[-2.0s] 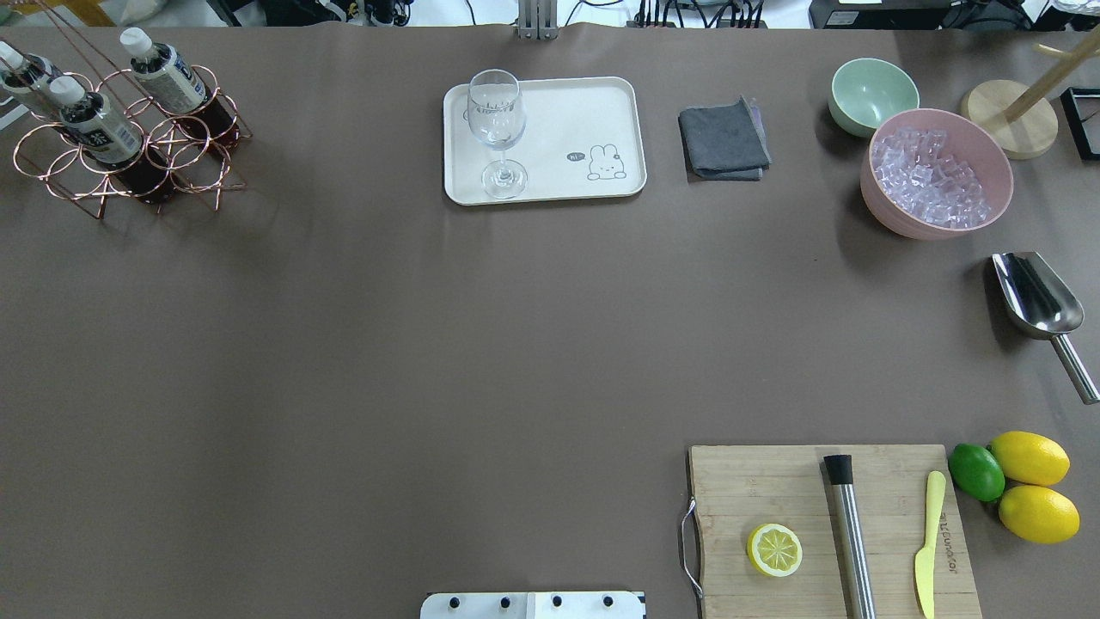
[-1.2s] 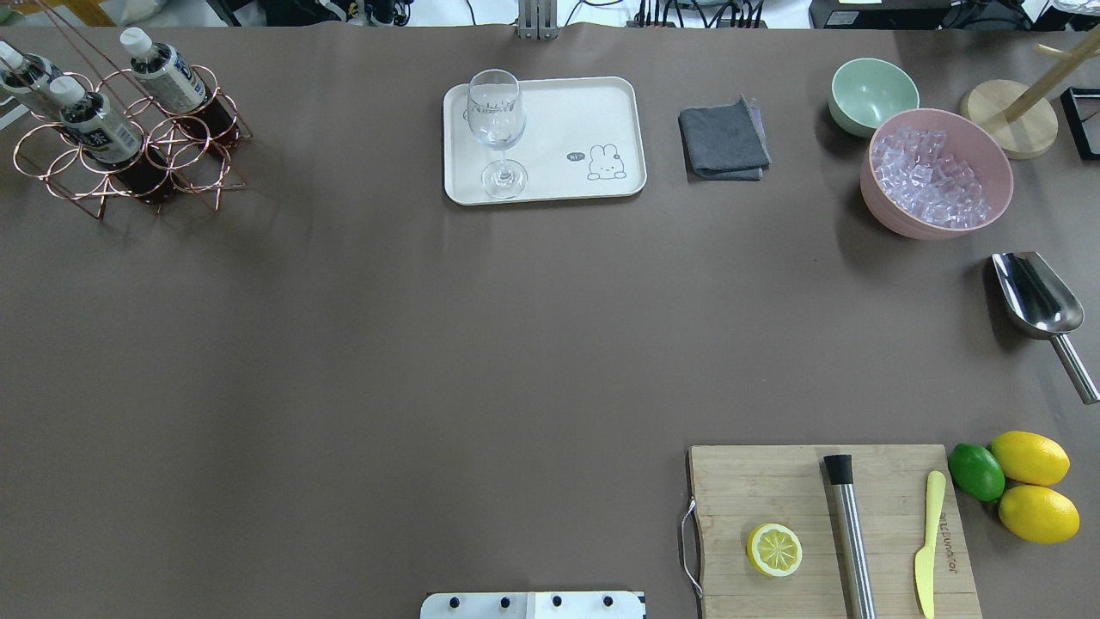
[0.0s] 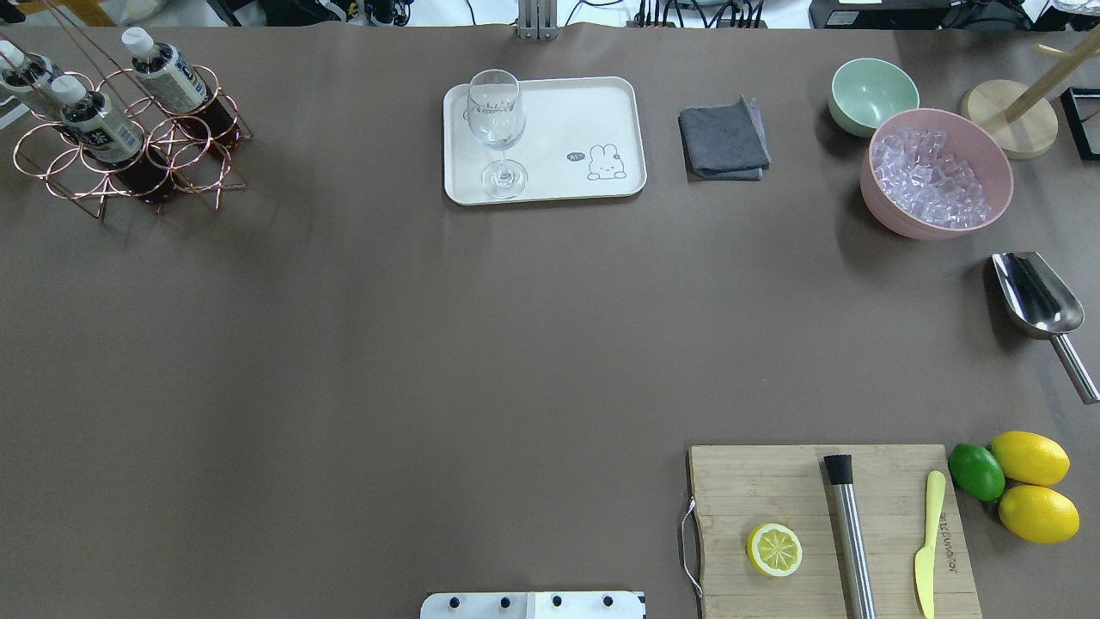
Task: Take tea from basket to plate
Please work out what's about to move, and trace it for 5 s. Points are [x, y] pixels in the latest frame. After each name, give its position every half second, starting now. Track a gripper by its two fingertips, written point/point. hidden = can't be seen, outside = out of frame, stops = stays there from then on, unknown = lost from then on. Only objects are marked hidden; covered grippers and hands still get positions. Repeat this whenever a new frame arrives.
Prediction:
copper wire basket: [124, 134] [110, 125] [96, 116] [127, 212] [218, 283] [239, 318] [315, 346] [382, 367] [428, 369] [473, 371] [489, 383]
tea bottle with white cap: [181, 89] [166, 72] [152, 66] [196, 161] [302, 231] [331, 265] [397, 291] [458, 313] [502, 319] [547, 326] [564, 341]
tea bottle with white cap: [113, 143] [88, 129] [68, 124] [92, 225] [202, 303] [228, 338] [308, 369] [379, 393] [423, 395] [466, 397] [481, 408]
tea bottle with white cap: [52, 96] [27, 89] [12, 80] [35, 148] [150, 211] [173, 247] [242, 288] [308, 321] [365, 325] [421, 329] [437, 339]
robot's left gripper: outside outside outside outside [54, 130]/[64, 102] [181, 201]/[189, 173] [288, 250]/[293, 223] [355, 269]/[358, 243] [407, 298]/[410, 272] [450, 321]/[455, 294] [478, 332]/[486, 306]

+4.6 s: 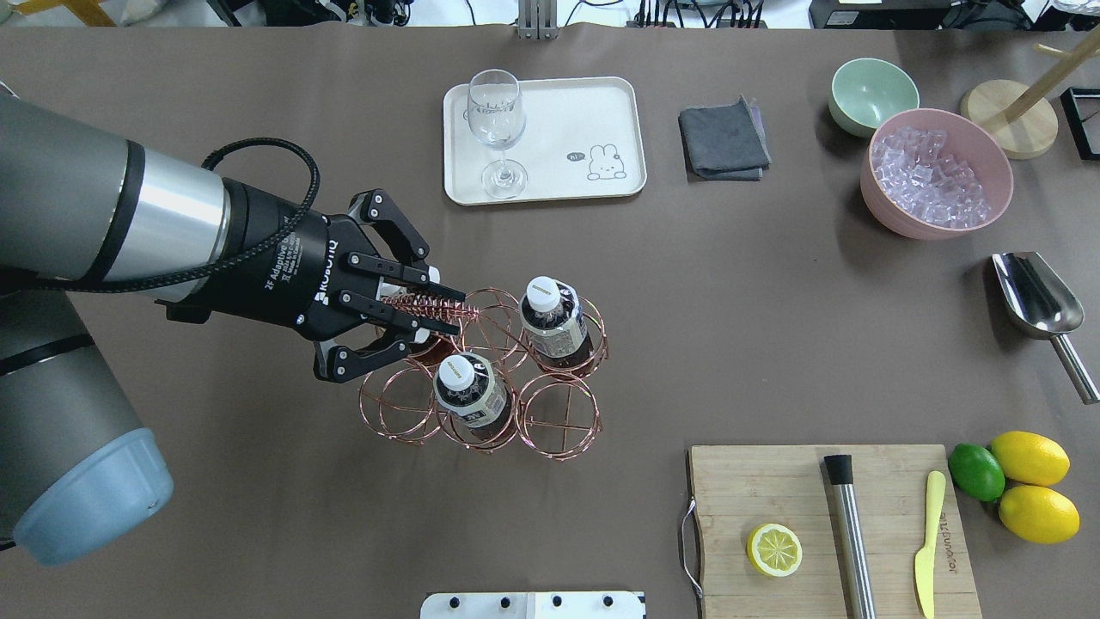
copper wire basket: [481, 371] [490, 386] [499, 401] [506, 404] [508, 391] stops
tea bottle with white cap: [555, 327] [566, 345] [577, 362] [584, 368] [585, 354] stops
tea bottle with white cap: [474, 397] [482, 411] [490, 424] [496, 426] [499, 412] stops
tea bottle with white cap: [431, 330] [438, 342] [444, 353] [450, 355] [454, 342] [462, 338] stops
robot's left gripper: [455, 326]/[461, 299] [484, 330]/[491, 305] [505, 330]/[512, 305] [509, 328]/[515, 303] [510, 325]/[516, 301] [510, 324]/[517, 300] [509, 322]/[516, 298] stops
robot's right gripper: outside outside outside outside outside outside outside [997, 171]/[1081, 179] [835, 182]/[917, 213] [719, 203]/[794, 254] [608, 241]/[676, 296]

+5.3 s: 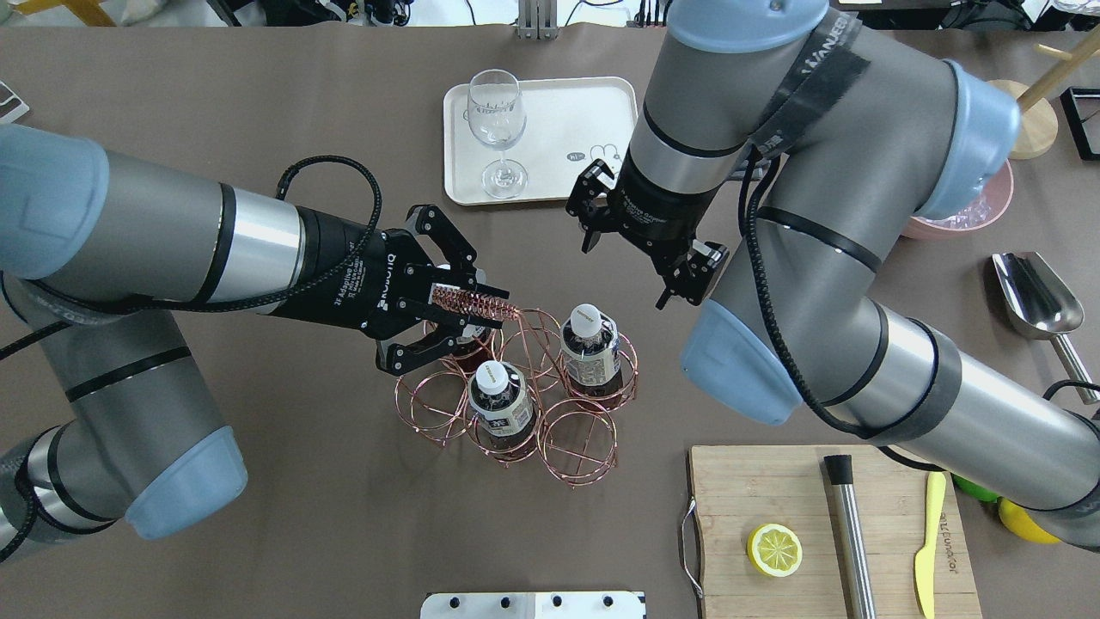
copper wire basket: [514, 392] [514, 392] [512, 390] [510, 391] [508, 392] [507, 392] [509, 391] [513, 383] [515, 371] [494, 349] [423, 321]
tea bottle with white cap: [591, 356] [589, 354] [590, 353] [593, 355] [597, 357] [600, 356] [605, 328] [636, 275] [670, 209] [643, 150] [611, 106]
tea bottle with white cap: [502, 407] [500, 407] [498, 406] [496, 406] [495, 406] [493, 406] [495, 405] [500, 401] [503, 395] [475, 372] [395, 338]
tea bottle with white cap: [466, 335] [465, 333] [464, 332] [463, 331] [463, 329] [462, 328] [463, 328] [462, 323] [459, 313] [433, 283] [361, 242]
robot's left gripper: [501, 317]/[507, 294] [500, 313]/[506, 289] [499, 311]/[505, 287] [497, 308]/[503, 284] [496, 309]/[502, 285] [496, 309]/[502, 285] [496, 309]/[502, 285] [495, 305]/[501, 281] [491, 292]/[497, 268] [454, 258]/[461, 232] [346, 217]/[355, 190]
robot's right gripper: [590, 257]/[653, 309] [575, 277]/[633, 324] [567, 290]/[618, 329] [573, 314]/[598, 334] [590, 324]/[617, 342] [593, 321]/[623, 340] [608, 293]/[643, 309] [663, 213]/[700, 226] [680, 142]/[716, 152] [642, 67]/[671, 76] [627, 39]/[654, 48]

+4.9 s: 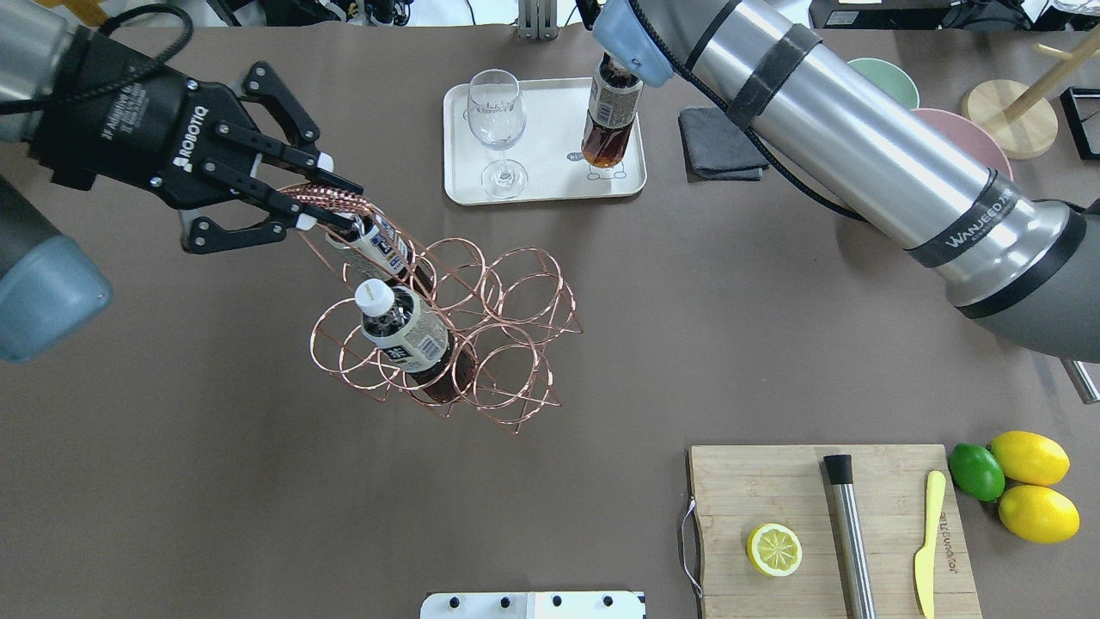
copper wire basket: [442, 325] [374, 311] [311, 296] [277, 270] [243, 244] [212, 223] [182, 204] [152, 184] [127, 174] [118, 172] [105, 148]
tea bottle with white cap: [414, 342] [344, 327] [278, 310] [242, 278] [206, 246] [175, 222] [147, 201] [119, 183] [93, 178] [82, 179] [70, 159]
tea bottle with white cap: [378, 246] [318, 230] [262, 214] [233, 185] [204, 155] [174, 137] [143, 122] [110, 108] [75, 107] [61, 113] [45, 96]
robot's left gripper: [389, 228]/[397, 201] [242, 190]/[252, 163] [189, 172]/[202, 145] [173, 154]/[187, 129] [107, 93]/[118, 69] [64, 48]/[74, 25] [31, 18]/outside [9, 13]/outside outside outside outside
robot's right gripper: [629, 43]/[657, 52] [628, 34]/[654, 42] [622, 36]/[647, 43] [619, 40]/[644, 47] [611, 41]/[640, 49] [579, 19]/[648, 37] [577, 14]/[654, 35] [658, 25]/[743, 44] [829, 91]/[924, 105] [1063, 138]/outside outside

